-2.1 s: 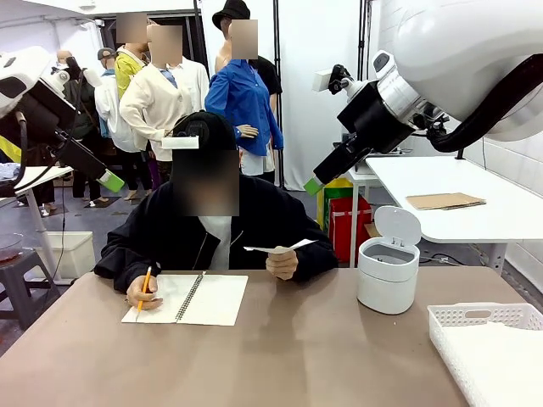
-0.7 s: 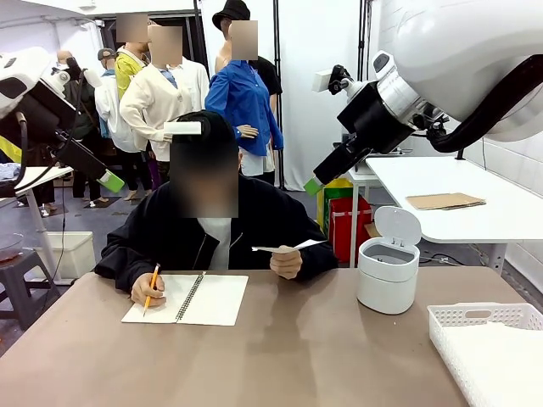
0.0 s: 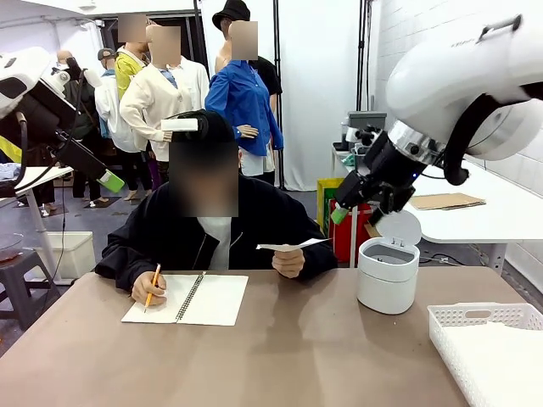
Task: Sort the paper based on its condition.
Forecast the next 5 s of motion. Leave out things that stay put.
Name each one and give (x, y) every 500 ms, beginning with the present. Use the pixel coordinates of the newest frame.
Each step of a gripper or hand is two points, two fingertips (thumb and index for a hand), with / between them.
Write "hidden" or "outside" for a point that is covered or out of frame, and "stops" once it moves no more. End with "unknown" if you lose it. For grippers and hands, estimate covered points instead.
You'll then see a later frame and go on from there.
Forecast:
robot's right gripper: (371, 227)/(336, 222) (376, 236)/(340, 216) (373, 238)/(338, 216) (364, 251)/(332, 224) (343, 264)/(317, 231) (319, 261)/(303, 224) (312, 267)/(298, 228) (313, 264)/(299, 226) (305, 256)/(298, 237) (301, 247)/(301, 247) (301, 246)/(300, 245)

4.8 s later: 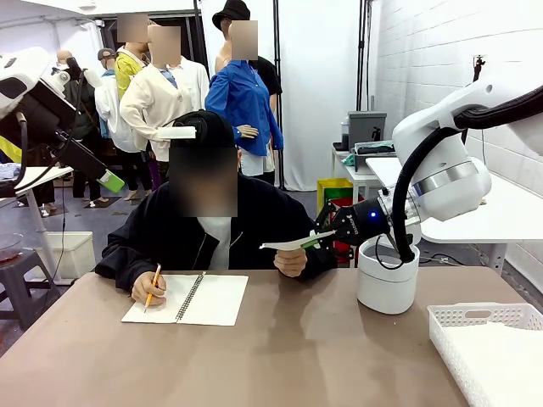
white sheet of paper: (298, 242) (300, 235) (315, 206) (361, 184) (433, 196) (464, 215) (494, 234) (525, 254) (524, 275) (522, 297) (519, 309)
open spiral notebook: (189, 298) (189, 298) (189, 298) (158, 300) stops
orange pencil: (153, 287) (153, 287) (149, 286) (154, 270) (179, 279) (178, 279) (177, 280) (176, 280) stops
hand on the left: (162, 288)/(162, 294) (162, 288)/(162, 294) (158, 282)/(160, 293) (158, 266)/(160, 276) (187, 285)/(188, 292) (186, 285)/(187, 292) (185, 286)/(186, 293) (184, 287)/(185, 293) (182, 287)/(183, 293) stops
hand on the right: (287, 245)/(277, 253) (283, 248)/(276, 254) (237, 296)/(232, 303) (215, 284)/(210, 298) (213, 282)/(206, 296) stops
robot's right gripper: (301, 247)/(301, 247) (298, 232)/(298, 232) (311, 201)/(311, 200) (359, 177)/(358, 177) (433, 186)/(433, 186) (515, 222)/(515, 222) (540, 257)/(540, 257) (535, 249)/(534, 249) (533, 271)/(533, 270) (534, 288)/(533, 288) (525, 314)/(524, 314)

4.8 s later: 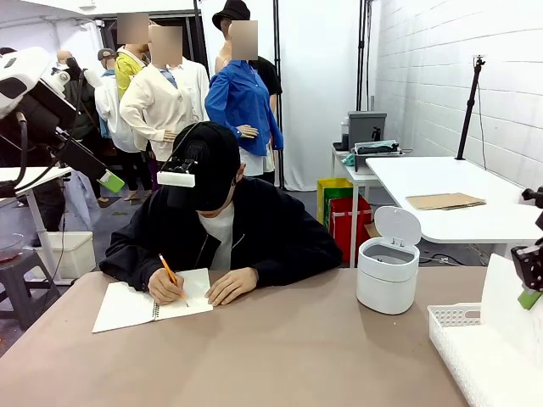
white sheet of paper: (521, 309) (516, 307) (512, 305) (501, 314) (493, 328) (487, 332) (488, 337) (490, 341) (491, 345) (498, 354) (505, 364)
orange pencil: (173, 279) (172, 279) (171, 278) (172, 277) (165, 279) (170, 277) (175, 278) (181, 278) stops
hand on the left: (180, 287)/(181, 293) (178, 287)/(178, 294) (176, 287)/(175, 295) (179, 285)/(178, 293) (172, 288)/(169, 295) (176, 286)/(175, 293) (182, 285)/(182, 293) (188, 285)/(188, 292) (193, 285)/(195, 292) stops
robot's right gripper: (528, 308)/(528, 308) (527, 311)/(526, 311) (518, 301)/(517, 300) (500, 305)/(500, 305) (492, 318)/(491, 318) (483, 320)/(482, 320) (486, 331)/(485, 331) (485, 329)/(484, 329) (498, 332)/(477, 327) outside/(497, 319) outside/(524, 300)

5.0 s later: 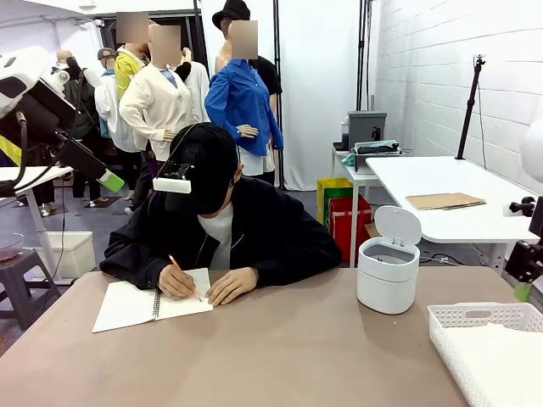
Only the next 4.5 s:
orange pencil: (185, 278) (184, 278) (183, 277) (182, 278) (181, 278) (180, 278) (178, 277) (177, 277) stops
hand on the left: (192, 284)/(193, 291) (191, 284)/(193, 291) (190, 284)/(191, 291) (189, 284)/(190, 291) (188, 284)/(189, 291) (186, 284)/(187, 291) (185, 284)/(185, 291) (184, 284)/(183, 291) stops
robot's right gripper: outside/(524, 300) outside/(536, 295) outside/(535, 294) (519, 222)/(491, 239) (434, 183)/(411, 196) (370, 156)/(345, 163) (344, 143)/(318, 148) (342, 140)/(317, 145) (343, 143)/(319, 149) (344, 153)/(323, 161)

